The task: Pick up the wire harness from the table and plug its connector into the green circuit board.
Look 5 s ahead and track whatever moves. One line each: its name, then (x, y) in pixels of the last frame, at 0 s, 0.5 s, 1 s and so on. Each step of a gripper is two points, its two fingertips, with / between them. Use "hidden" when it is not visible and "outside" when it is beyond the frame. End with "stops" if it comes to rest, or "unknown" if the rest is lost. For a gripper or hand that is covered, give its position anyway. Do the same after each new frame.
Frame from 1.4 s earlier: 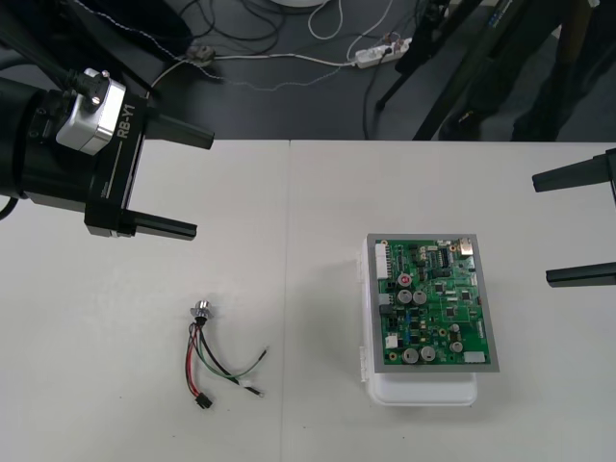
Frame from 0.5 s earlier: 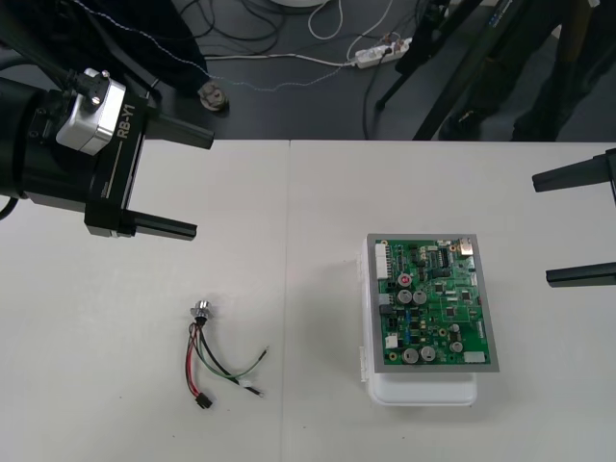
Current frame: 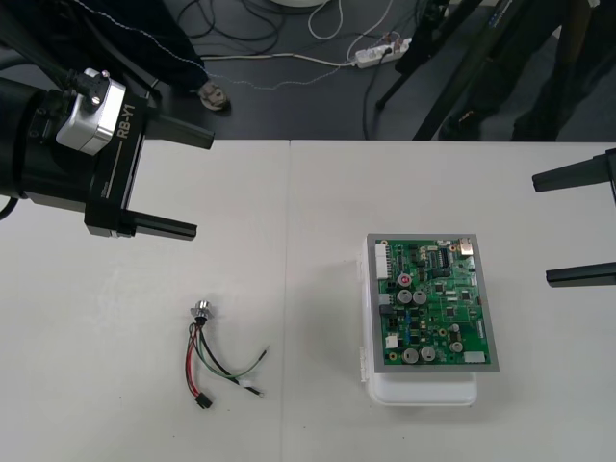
robot's left gripper: (192, 233)/(208, 154) (192, 233)/(208, 154) (194, 255)/(211, 180) (173, 272)/(197, 200) (138, 278)/(182, 229) (134, 286)/(187, 280) (132, 286)/(185, 292) (153, 278)/(203, 287) (165, 287)/(212, 298) (172, 289)/(216, 294) (174, 310)/(216, 313)
robot's right gripper: (544, 269)/(532, 186) (525, 283)/(512, 202) (531, 295)/(510, 211) (558, 322)/(530, 226) (549, 318)/(532, 223) (550, 326)/(532, 232) (536, 309)/(517, 221) (520, 296)/(499, 212) (517, 292)/(499, 204) stops

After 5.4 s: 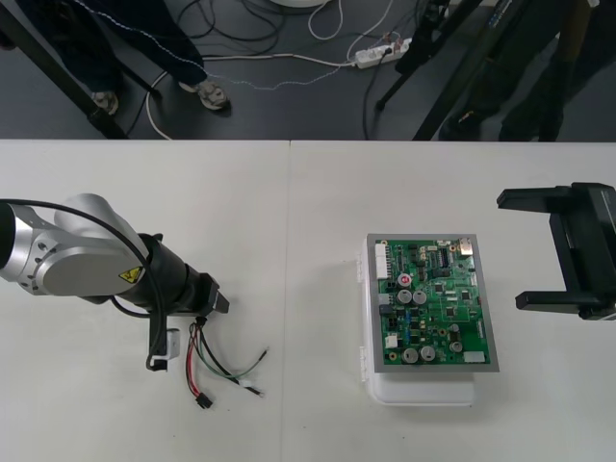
wire harness: (220, 357) (221, 357) (221, 357) (225, 355) (234, 349) (241, 333) (234, 278) (204, 233) (193, 197) (232, 157) (265, 155)
robot's left gripper: (174, 312)/(216, 313) (177, 310)/(213, 311) (177, 310)/(213, 312) (191, 316)/(205, 317) (195, 316)/(209, 318) (215, 286)/(230, 285) (203, 230)/(218, 226) (149, 195)/(164, 184) (134, 168)/(144, 144) (175, 190)/(182, 163) (214, 218)/(218, 191)

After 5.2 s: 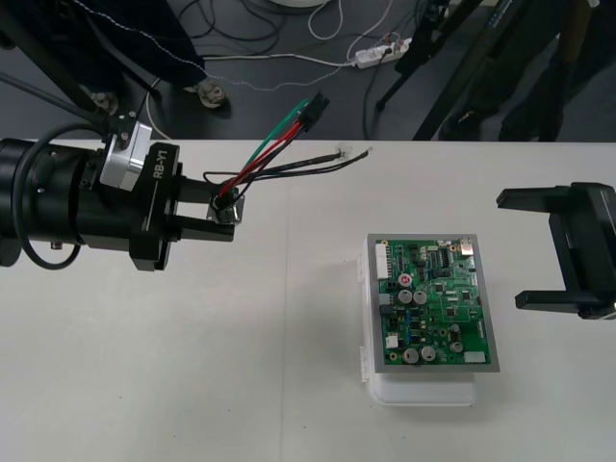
wire harness: (276, 165) (319, 225) (364, 313) (376, 334) (380, 338) (383, 342) (386, 341) (388, 339) (388, 340) (390, 333) (393, 327)
robot's left gripper: (230, 234)/(233, 208) (270, 311)/(277, 288) (302, 402)/(313, 377) (316, 443)/(329, 415) (315, 445)/(328, 417) (313, 438)/(325, 410) (317, 433)/(329, 405) (319, 433)/(331, 405) (320, 432)/(332, 405) (320, 433)/(332, 405) (299, 458)/(340, 371)
robot's right gripper: (516, 288)/(499, 200) (508, 292)/(491, 207) (513, 253)/(497, 165) (511, 256)/(469, 174) (515, 277)/(458, 186) (497, 299)/(429, 203) (491, 314)/(417, 218) (487, 330)/(408, 231) (452, 286)/(437, 268) stops

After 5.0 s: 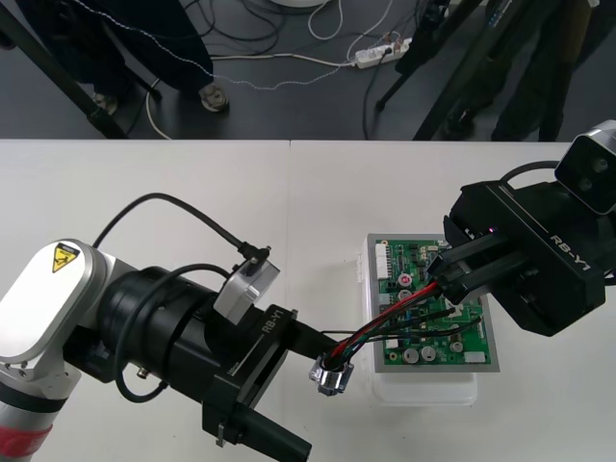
wire harness: (393, 327) (373, 318) (387, 315) (424, 310) (411, 283) (394, 272) (394, 273) (393, 276) (392, 280) stops
robot's left gripper: (299, 458)/(340, 371) (271, 422)/(312, 323) (296, 363)/(316, 263) (349, 317)/(345, 230) (382, 307)/(365, 222) (422, 313)/(398, 221) (425, 311)/(401, 220) (418, 309)/(396, 219) (409, 307)/(389, 222) (404, 306)/(385, 224) (399, 282)/(390, 243)
robot's right gripper: (449, 283)/(439, 271) (446, 281)/(437, 269) (453, 293)/(446, 282) (476, 287)/(469, 276) (443, 244)/(440, 234) (417, 233)/(414, 223) (416, 233)/(413, 223) (417, 241)/(415, 231) (418, 244)/(415, 234) stops

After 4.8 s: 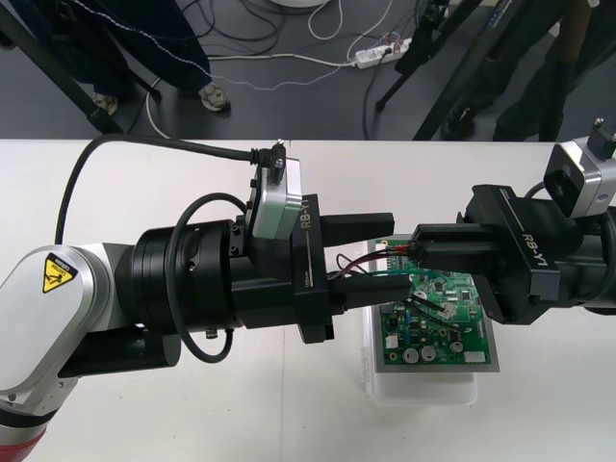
wire harness: (392, 282) (391, 283) (389, 285) (389, 287) (389, 288) (390, 291) (383, 292) (345, 285) (307, 296) (293, 313) (293, 319)
robot's left gripper: (401, 289)/(388, 237) (398, 277)/(391, 247) (397, 275)/(392, 250) (394, 261)/(394, 258) (394, 261)/(394, 258) (397, 265)/(397, 262) (389, 269)/(388, 266) (345, 255)/(344, 252) (300, 279)/(300, 277) (290, 304)/(290, 301) (285, 310)/(285, 308)
robot's right gripper: (417, 246)/(414, 237) (417, 246)/(414, 237) (413, 243)/(410, 234) (412, 245)/(409, 235) (413, 247)/(409, 234) (428, 295)/(399, 207) (477, 365)/(444, 280) (525, 332)/(503, 258) (538, 308)/(525, 239) (540, 309)/(526, 244) (530, 314)/(516, 252)

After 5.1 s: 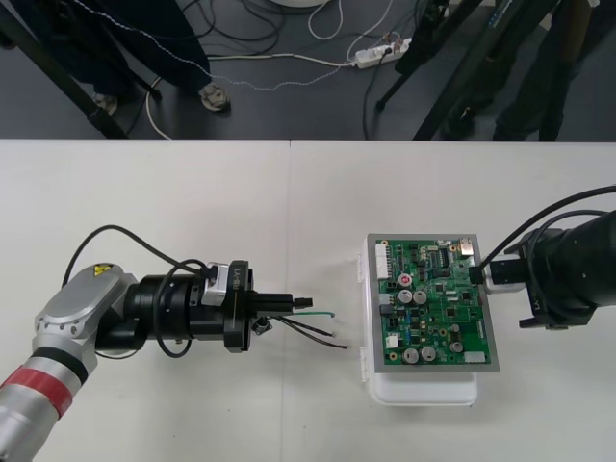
wire harness: (293, 320) (306, 318) (318, 323) (327, 328) (332, 331) (340, 333) stops
robot's left gripper: (286, 310)/(286, 308) (303, 305)/(303, 303) (316, 313)/(317, 311) (328, 315)/(328, 313) (338, 319)/(338, 317) (349, 319)/(349, 317) (352, 320)/(352, 318) (353, 319)/(353, 317) stops
robot's right gripper: (521, 315)/(508, 254) (498, 319)/(487, 259) (487, 318)/(480, 259) (486, 321)/(478, 261) (486, 326)/(480, 266) stops

